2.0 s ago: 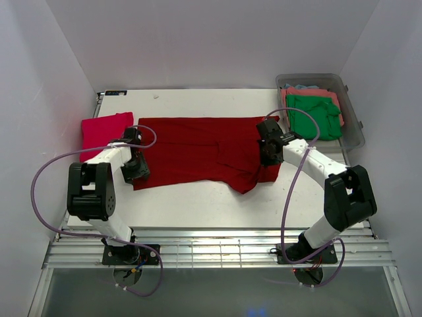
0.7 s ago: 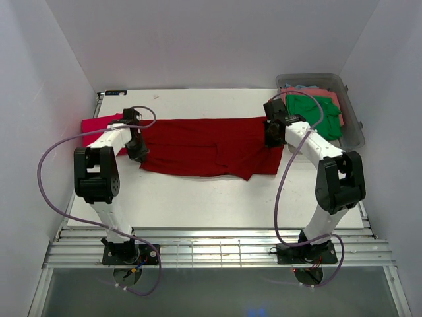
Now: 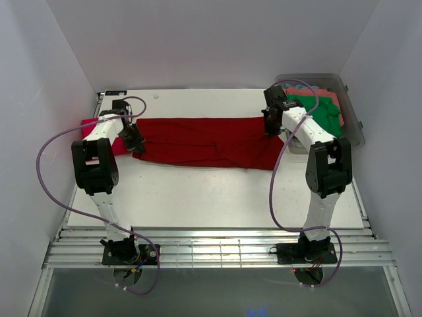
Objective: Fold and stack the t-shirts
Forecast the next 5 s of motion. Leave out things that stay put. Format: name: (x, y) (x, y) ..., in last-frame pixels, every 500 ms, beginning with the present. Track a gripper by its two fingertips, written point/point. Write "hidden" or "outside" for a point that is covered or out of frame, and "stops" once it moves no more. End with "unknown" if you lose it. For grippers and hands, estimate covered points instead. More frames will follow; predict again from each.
robot's left gripper: (144, 152)/(144, 152) (144, 148)/(144, 148) (138, 148)/(138, 148) (140, 145)/(140, 145) (135, 133)/(142, 128) (133, 124)/(138, 120) (171, 147)/(171, 147) (172, 159)/(172, 159) stops
robot's right gripper: (271, 135)/(271, 135) (271, 137)/(271, 137) (271, 131)/(271, 131) (274, 133)/(274, 133) (275, 132)/(276, 132) (270, 118)/(277, 118) (246, 143)/(252, 142) (242, 152)/(247, 151) (244, 153)/(246, 152) (242, 133)/(242, 133) (236, 130)/(241, 129)

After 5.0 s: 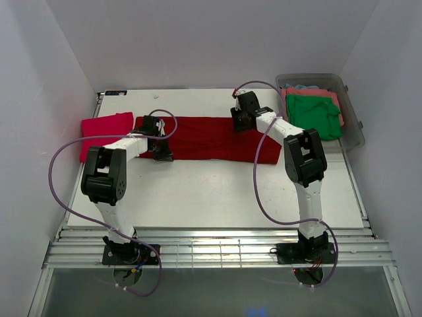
dark red t-shirt: (208, 139) (208, 139) (208, 139) (208, 139) (207, 139) (206, 140) (202, 147) (194, 163) stops
robot's left gripper: (173, 160)/(173, 160) (164, 153)/(169, 151) (154, 154)/(154, 154) (148, 154)/(148, 154) (148, 156)/(148, 156) (151, 161)/(151, 161) (168, 188)/(168, 188) (192, 213)/(192, 213) (220, 214)/(220, 214) (228, 178)/(228, 178) (185, 209)/(185, 209)
robot's right gripper: (235, 129)/(240, 128) (248, 115)/(251, 114) (258, 162)/(258, 162) (263, 162)/(263, 162) (264, 159)/(264, 159) (268, 152)/(268, 152) (261, 137)/(261, 137) (241, 131)/(241, 131) (239, 114)/(239, 115) (241, 92)/(243, 93) (219, 128)/(220, 128)

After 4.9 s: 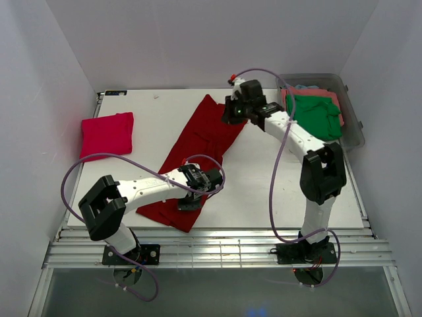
dark red t-shirt: (194, 164) (194, 164) (194, 164) (200, 164) (205, 164) stops
robot's left gripper: (185, 209)/(185, 209) (183, 210)/(183, 210) (182, 216)/(182, 216) (207, 220)/(207, 220) (237, 191)/(237, 191) (182, 135)/(196, 132) (182, 122)/(191, 121) (191, 119)/(200, 118) (192, 130)/(201, 129) (190, 135)/(199, 134) (190, 135)/(199, 135)
robot's right gripper: (223, 119)/(224, 118) (220, 139)/(220, 139) (225, 143)/(225, 143) (222, 134)/(222, 134) (226, 123)/(228, 122) (230, 111)/(236, 108) (218, 188)/(224, 184) (203, 208)/(209, 203) (199, 209)/(206, 205) (196, 219)/(202, 214) (196, 219)/(201, 216)

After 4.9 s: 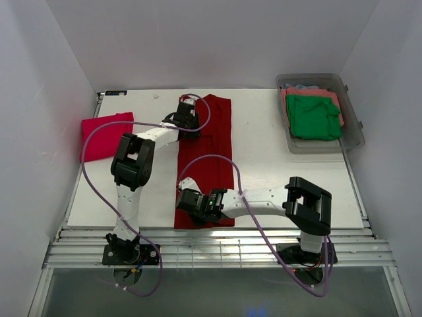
robot's left gripper: (190, 135)/(199, 135) (190, 135)/(199, 135) (190, 135)/(199, 134) (189, 135)/(199, 134) (189, 135)/(199, 134) (189, 135)/(198, 134) (188, 134)/(198, 133) (188, 133)/(197, 132) (187, 131)/(197, 130) (185, 130)/(198, 128) (159, 130)/(177, 126)
robot's right gripper: (196, 219)/(202, 215) (199, 218)/(200, 218) (200, 225)/(200, 225) (197, 218)/(202, 215) (195, 219)/(200, 215) (198, 216)/(198, 215) (200, 214)/(200, 213) (203, 218)/(203, 217) (202, 221)/(202, 221) (192, 222)/(197, 218) (227, 208)/(239, 204)

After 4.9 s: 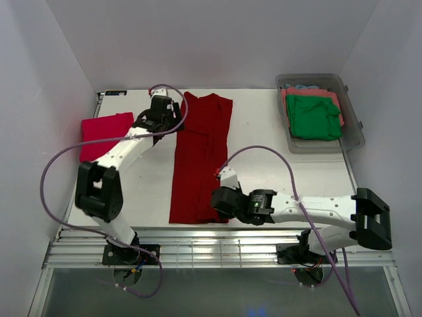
robot's left gripper: (163, 128)/(180, 125) (161, 188)/(177, 181) (166, 208)/(181, 199) (174, 217)/(189, 209) (166, 231)/(182, 222) (162, 229)/(178, 221) (168, 212)/(183, 204) (165, 220)/(180, 212) (175, 217)/(176, 216) (176, 224)/(176, 224) (190, 190)/(190, 190)
robot's right gripper: (218, 208)/(230, 203) (228, 205)/(240, 202) (223, 214)/(234, 211) (215, 217)/(226, 213) (218, 217)/(228, 214) (218, 217)/(228, 214) (216, 217)/(226, 214) (217, 217)/(225, 215) (221, 217)/(223, 216) (224, 229)/(224, 229) (230, 198)/(230, 198)

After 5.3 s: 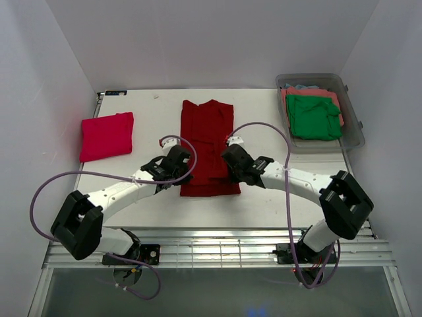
dark red t-shirt: (208, 150) (208, 145) (207, 142) (207, 141) (207, 142) (207, 143) (208, 148) (208, 154) stops
robot's left gripper: (188, 176)/(188, 176) (189, 152)/(189, 152) (172, 146)/(187, 140) (200, 146)/(200, 146) (208, 167)/(208, 167) (206, 171)/(206, 171) (212, 185)/(212, 185) (209, 185)/(210, 185) (186, 178)/(206, 175) (177, 188)/(194, 183) (174, 194)/(192, 189)
robot's right gripper: (234, 175)/(234, 175) (226, 153)/(226, 153) (228, 145)/(233, 143) (220, 143)/(220, 143) (210, 160)/(210, 160) (206, 160)/(206, 160) (204, 144)/(204, 144) (219, 131)/(225, 129) (228, 186)/(242, 182) (228, 190)/(243, 187) (227, 192)/(241, 189)

